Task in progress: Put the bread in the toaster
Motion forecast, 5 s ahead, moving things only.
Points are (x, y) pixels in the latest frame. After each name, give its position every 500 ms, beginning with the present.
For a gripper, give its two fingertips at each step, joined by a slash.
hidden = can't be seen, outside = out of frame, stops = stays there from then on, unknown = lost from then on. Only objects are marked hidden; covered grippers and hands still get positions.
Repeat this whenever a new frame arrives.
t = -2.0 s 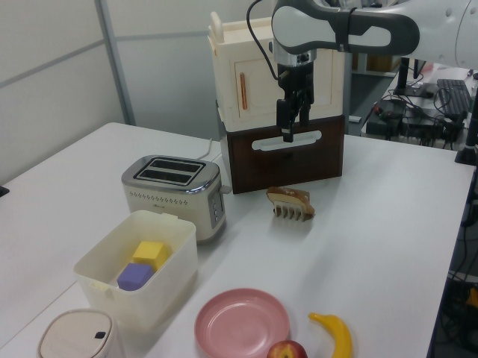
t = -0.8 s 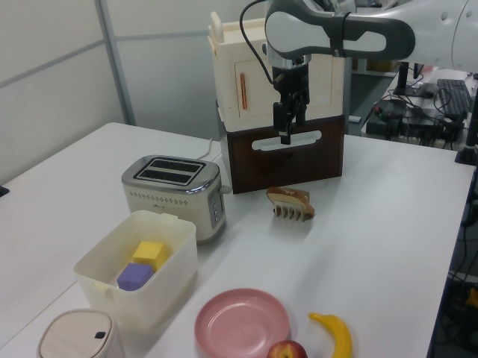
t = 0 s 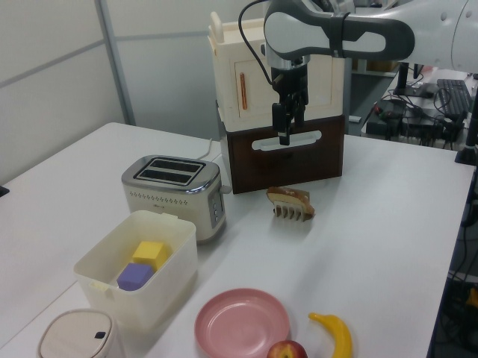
slice of bread: (291, 204) (291, 204) (291, 204) (291, 204) (291, 204) (291, 204) (291, 204) (291, 204) (291, 204) (291, 198) (287, 181)
gripper: (299, 126)/(285, 144) (300, 127)/(287, 145) (306, 141)/(293, 160) (304, 163)/(291, 181) (300, 166)/(288, 185) (301, 168)/(288, 186) (301, 169)/(289, 188) (300, 176)/(288, 195) (297, 188)/(289, 201) (294, 191)/(292, 194) (297, 171)/(296, 173)

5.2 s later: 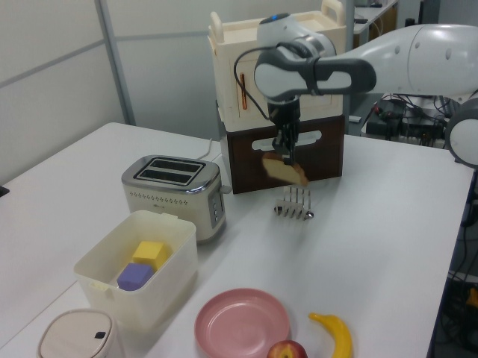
slice of bread: (285, 169) (257, 152) (224, 128) (192, 115) (183, 134) (181, 146) (181, 148) (179, 153) (172, 164) stops
gripper: (291, 162)/(290, 164) (265, 144)/(263, 145) (232, 122)/(230, 123) (199, 111)/(197, 111) (192, 130)/(191, 131) (189, 147)/(188, 148) (190, 152)/(189, 152) (204, 147)/(201, 148) (209, 143)/(202, 146) (220, 140)/(208, 146) (264, 134)/(253, 144)

